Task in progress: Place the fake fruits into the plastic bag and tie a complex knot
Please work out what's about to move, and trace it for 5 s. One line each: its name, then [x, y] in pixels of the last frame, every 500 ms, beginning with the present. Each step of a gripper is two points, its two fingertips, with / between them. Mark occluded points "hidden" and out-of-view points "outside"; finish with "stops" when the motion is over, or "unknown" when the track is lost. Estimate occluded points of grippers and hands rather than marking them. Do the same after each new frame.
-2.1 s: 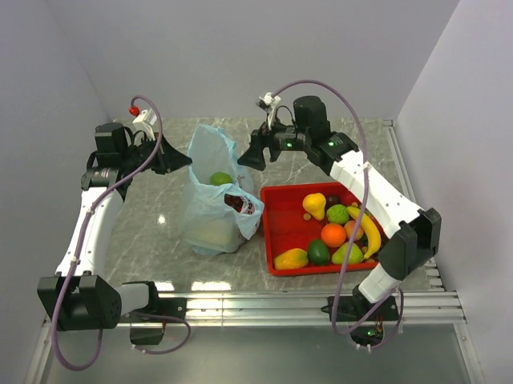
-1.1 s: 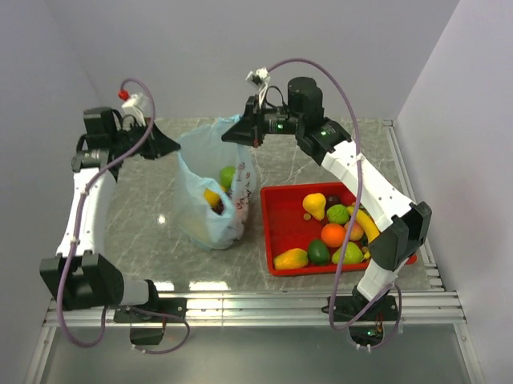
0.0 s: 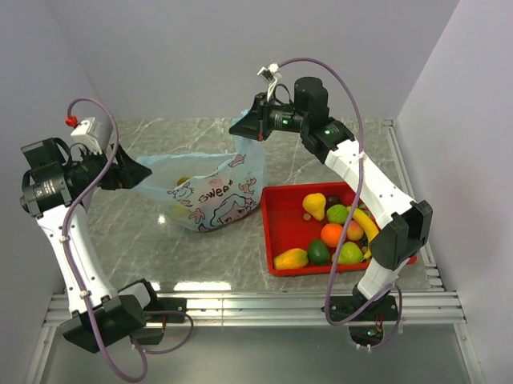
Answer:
light blue printed plastic bag: [210, 187] [210, 187] [193, 188] [190, 193] [188, 197] stops
robot's left gripper: [129, 169]/[150, 169] [140, 169]/[146, 169] [120, 144]/[120, 144] [100, 138]/[130, 141] [155, 110]/[171, 127] [216, 128]/[224, 150] [236, 131]/[240, 145] [238, 124]/[242, 136] [242, 133]/[242, 133] [243, 133]/[243, 133] [246, 131]/[246, 131]
robot's right gripper: [230, 130]/[230, 130] [231, 133]/[231, 133] [230, 120]/[230, 120] [225, 145]/[225, 145] [225, 142]/[225, 142] [227, 158]/[227, 158] [227, 160]/[227, 160] [227, 157]/[227, 152] [258, 150]/[266, 129] [248, 169]/[246, 140] [230, 165]/[226, 142]

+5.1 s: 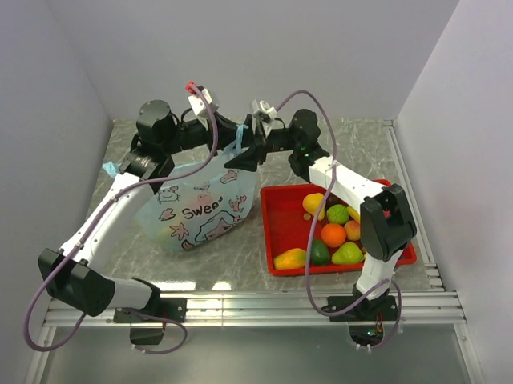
light blue printed plastic bag: [191, 199] [190, 198] [191, 198] [197, 202] [202, 209] [203, 216] stops
robot's left gripper: [247, 130]/[247, 130] [240, 123]/[240, 123] [197, 124]/[216, 149] [199, 176]/[213, 198] [206, 209]/[206, 209] [203, 213]/[208, 222] [166, 150]/[193, 171] [152, 163]/[181, 174] [170, 173]/[170, 173] [171, 175]/[171, 175] [167, 176]/[167, 176]
robot's right gripper: [224, 164]/[221, 150] [220, 162]/[219, 154] [219, 158]/[219, 158] [221, 164]/[221, 164] [216, 177]/[216, 177] [219, 189]/[219, 189] [222, 190]/[222, 190] [222, 191]/[222, 191] [220, 192]/[231, 181] [196, 178]/[200, 156] [162, 213]/[165, 196]

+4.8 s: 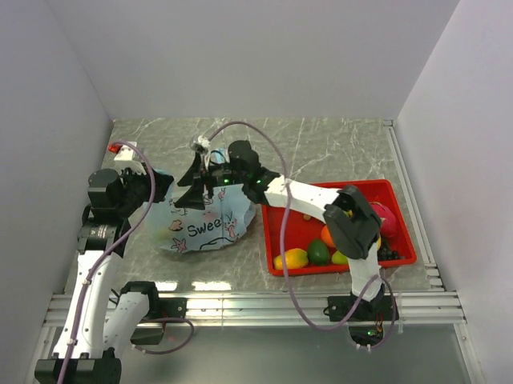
robot's left gripper: [171, 176]/[171, 176] [164, 176]/[164, 176] [115, 170]/[140, 173] [152, 197]/[167, 215] [163, 176]/[176, 195] [172, 181]/[172, 181] [167, 181]/[167, 181] [171, 181]/[171, 181] [176, 179]/[176, 179] [188, 176]/[188, 176] [193, 176]/[193, 176]
robot's right gripper: [174, 205]/[177, 186] [165, 216]/[165, 216] [167, 219]/[167, 219] [165, 218]/[165, 218] [167, 221]/[167, 221] [171, 225]/[171, 219] [218, 152]/[226, 142] [224, 186]/[237, 184] [209, 178]/[211, 178] [210, 183]/[221, 178] [206, 187]/[209, 184]

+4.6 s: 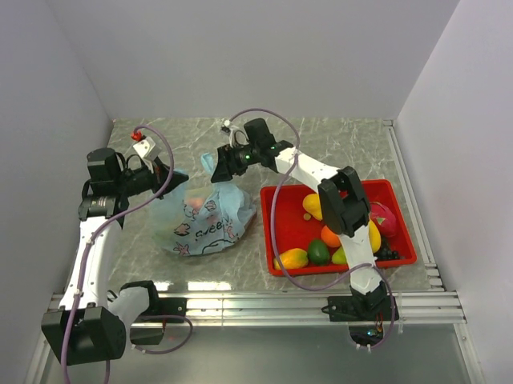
robot's left gripper: [188, 176]/[188, 176] [194, 176]/[194, 176] [194, 176]/[194, 176] [200, 172]/[200, 172] [213, 175]/[213, 175] [207, 165]/[213, 170] [180, 165]/[193, 175] [206, 180]/[206, 180] [190, 167]/[197, 171] [164, 159]/[181, 157] [184, 177]/[198, 172]
robot's right gripper: [211, 182]/[220, 177] [204, 190]/[210, 185] [211, 190]/[214, 188] [207, 199]/[207, 197] [203, 198]/[202, 192] [202, 194]/[202, 194] [201, 194]/[201, 194] [201, 202]/[199, 199] [197, 199]/[196, 197] [202, 200]/[202, 200] [200, 207]/[200, 207]

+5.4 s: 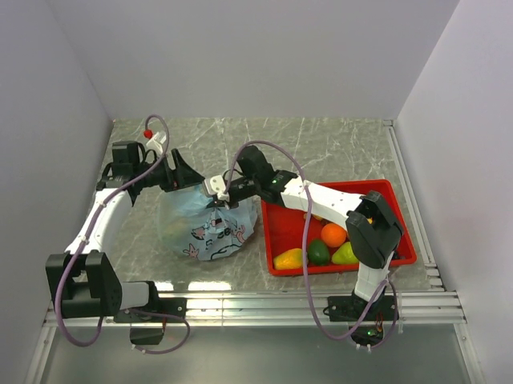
light blue printed plastic bag: [206, 220] [206, 220] [205, 218] [206, 218] [208, 219] [209, 212] [210, 202] [213, 201] [214, 200] [214, 200] [215, 204]
robot's left gripper: [193, 183]/[205, 179] [201, 169]/[201, 169] [196, 174]/[196, 174] [201, 185]/[201, 185] [222, 217]/[222, 217] [220, 209]/[220, 209] [216, 178]/[216, 178] [221, 183]/[221, 183] [223, 180]/[223, 180] [225, 180]/[225, 180] [229, 182]/[229, 182]
robot's right gripper: [202, 208]/[202, 208] [204, 208]/[204, 208] [198, 201]/[198, 201] [199, 200]/[199, 200] [202, 201]/[202, 201] [209, 195]/[209, 195] [208, 173]/[208, 173] [206, 178]/[209, 180] [234, 158]/[241, 157] [243, 165]/[251, 169] [220, 199]/[226, 204]

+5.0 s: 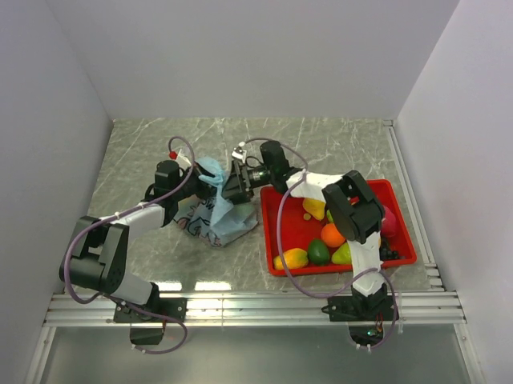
robot's left gripper: [230, 182]/[230, 182] [231, 185]/[231, 185] [230, 188]/[230, 188] [230, 188]/[230, 188] [232, 181]/[232, 181] [231, 181]/[231, 181] [231, 183]/[231, 183] [233, 176]/[233, 176] [233, 172]/[233, 172] stops
robot's right gripper: [217, 199]/[223, 205] [213, 194]/[218, 199] [247, 181]/[251, 182] [227, 187]/[232, 188] [208, 190]/[213, 194] [235, 184]/[242, 186] [228, 191]/[231, 192] [206, 195]/[206, 195] [203, 191]/[204, 192] [226, 184]/[231, 180] [243, 170]/[248, 168]

